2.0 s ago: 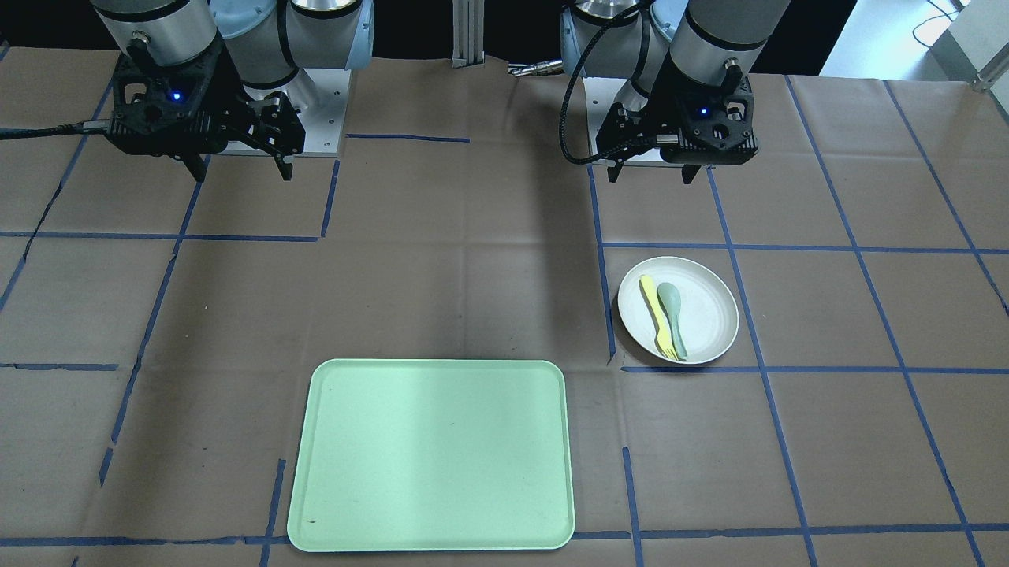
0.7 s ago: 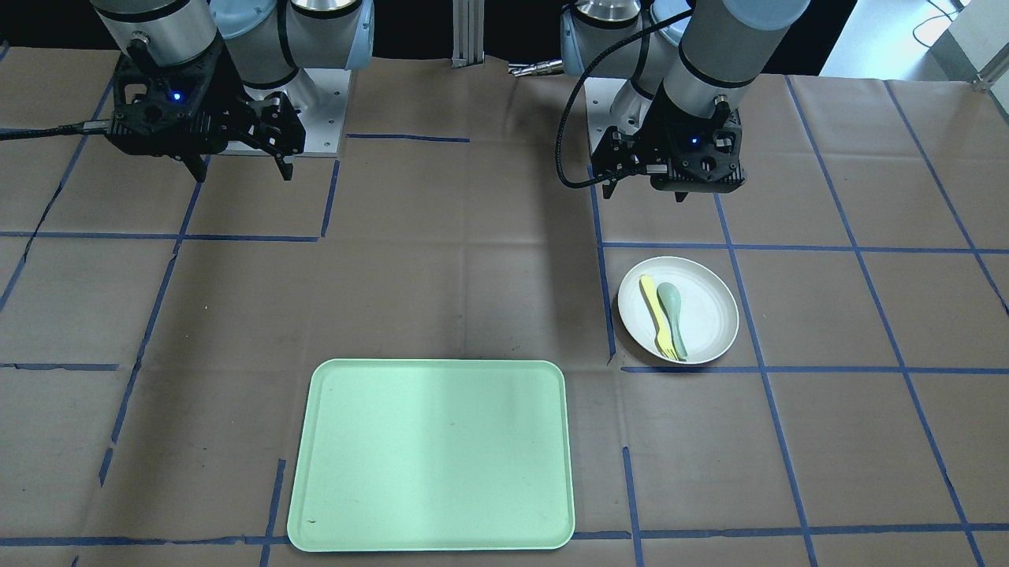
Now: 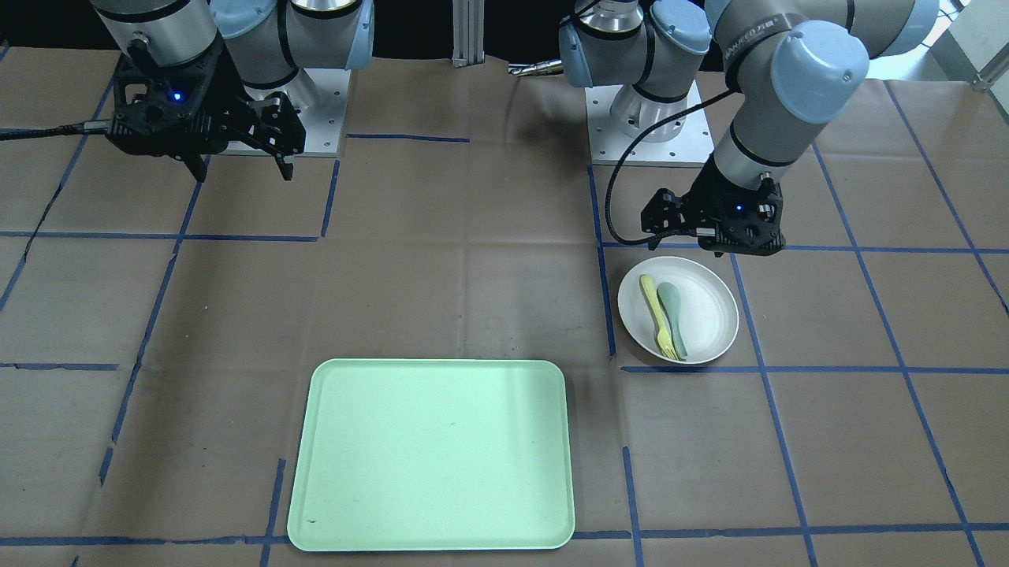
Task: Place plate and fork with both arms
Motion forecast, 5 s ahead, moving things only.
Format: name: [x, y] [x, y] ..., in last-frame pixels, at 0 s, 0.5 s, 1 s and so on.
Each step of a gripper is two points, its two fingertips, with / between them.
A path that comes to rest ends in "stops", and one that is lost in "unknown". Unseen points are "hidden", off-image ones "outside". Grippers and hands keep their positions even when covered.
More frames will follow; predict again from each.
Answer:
white round plate: [678, 310] [678, 310] [678, 310] [669, 311] [661, 313] [642, 318] [584, 338] [535, 371] [495, 414] [454, 456] [454, 457]
yellow plastic fork: [657, 317] [657, 317] [657, 317] [649, 318] [640, 320] [622, 326] [565, 347] [516, 380] [476, 423] [436, 466] [435, 466]
grey-green spoon: [673, 318] [673, 318] [673, 318] [665, 320] [656, 322] [637, 327] [580, 348] [533, 380] [494, 423] [454, 466] [454, 466]
robot's left gripper: [712, 251]/[653, 245] [754, 287]/[702, 283] [765, 319]/[716, 313] [747, 315]/[714, 311] [721, 309]/[716, 309] [700, 315]/[697, 314] [647, 328]/[644, 327] [579, 372]/[575, 371] [527, 429]/[524, 428] [518, 446]/[516, 446] [526, 438]/[503, 437]

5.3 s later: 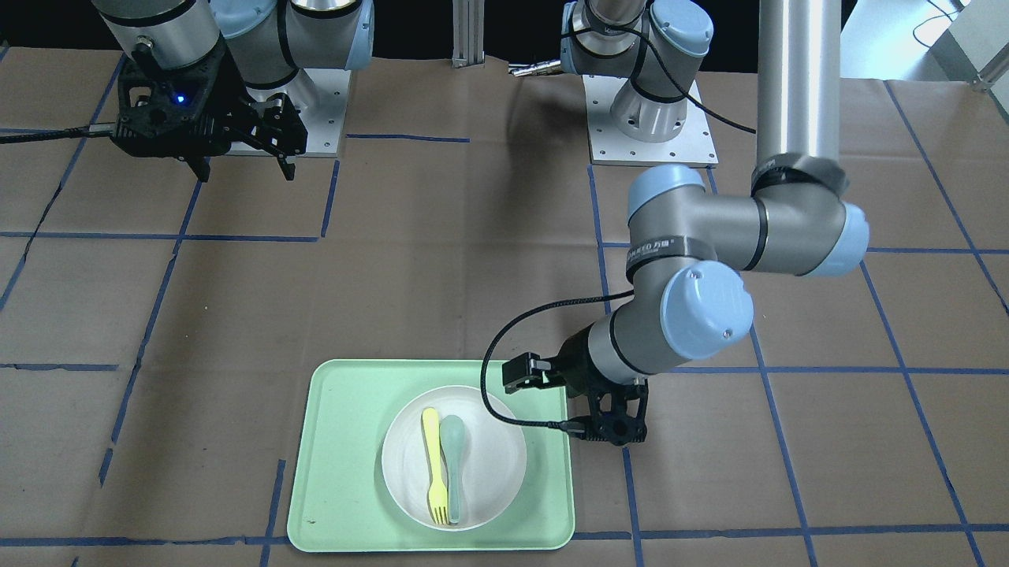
robot's left gripper: [560, 391]/[510, 387] [661, 247]/[593, 245] [699, 175]/[631, 172] [701, 190]/[634, 187] [714, 218]/[643, 216] [728, 223]/[656, 223] [725, 224]/[654, 225] stops
robot's right gripper: [290, 176]/[211, 177] [287, 184]/[206, 184] [308, 240]/[223, 240] [402, 316]/[318, 316] [454, 377]/[379, 374] [454, 433]/[391, 431] [435, 444]/[402, 442] [435, 447]/[405, 445] [438, 447]/[408, 446] [439, 456]/[409, 455] [439, 461]/[411, 459]

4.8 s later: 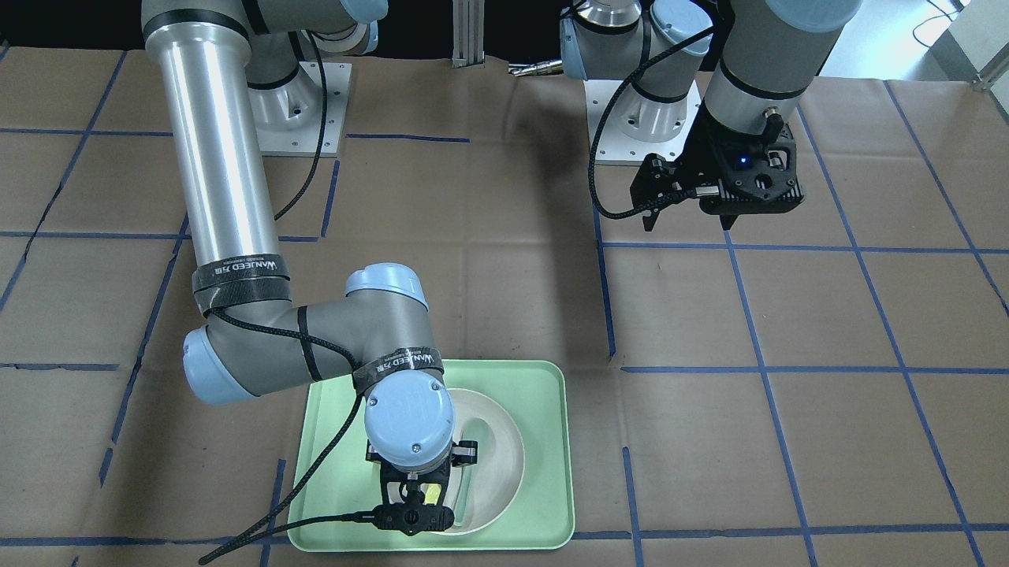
yellow plastic fork: [434, 469] hidden hidden hidden [416, 461] [374, 458] [321, 453] [313, 457] [317, 464] [321, 471] [322, 472]
robot's right gripper: [439, 460]/[411, 459] [437, 460]/[413, 459] [434, 460]/[418, 459] [429, 460]/[423, 459] [428, 446]/[422, 446] [373, 432]/[367, 432] [319, 441]/[313, 441] [324, 461]/[318, 461] [333, 462]/[326, 462] [350, 459]/[299, 459] [323, 408]/[249, 415]

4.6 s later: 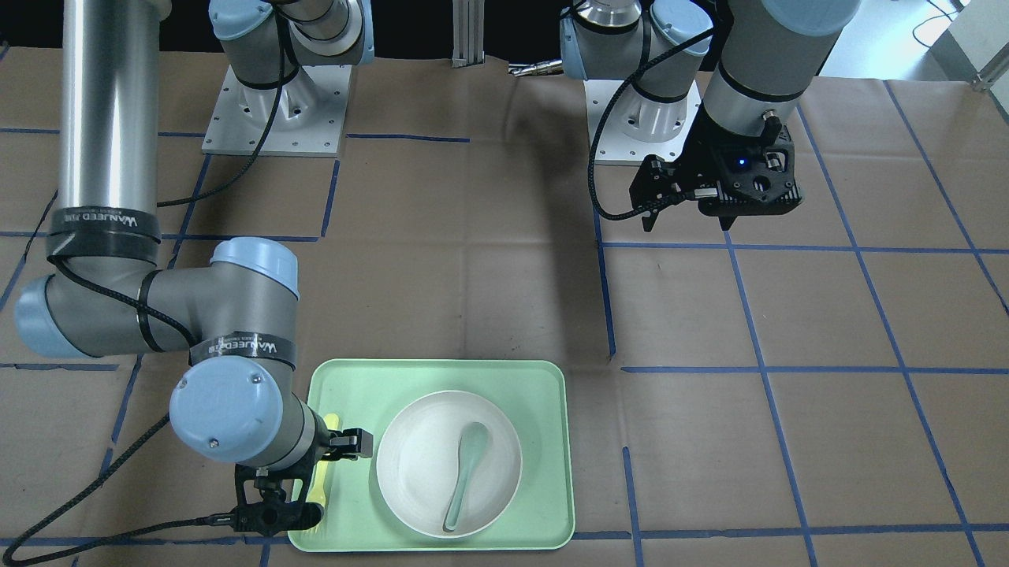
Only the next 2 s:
robot's right gripper: [350, 451]/[285, 453] [308, 384]/[231, 392] [282, 289]/[199, 297] [288, 220]/[210, 226] [281, 202]/[201, 207]

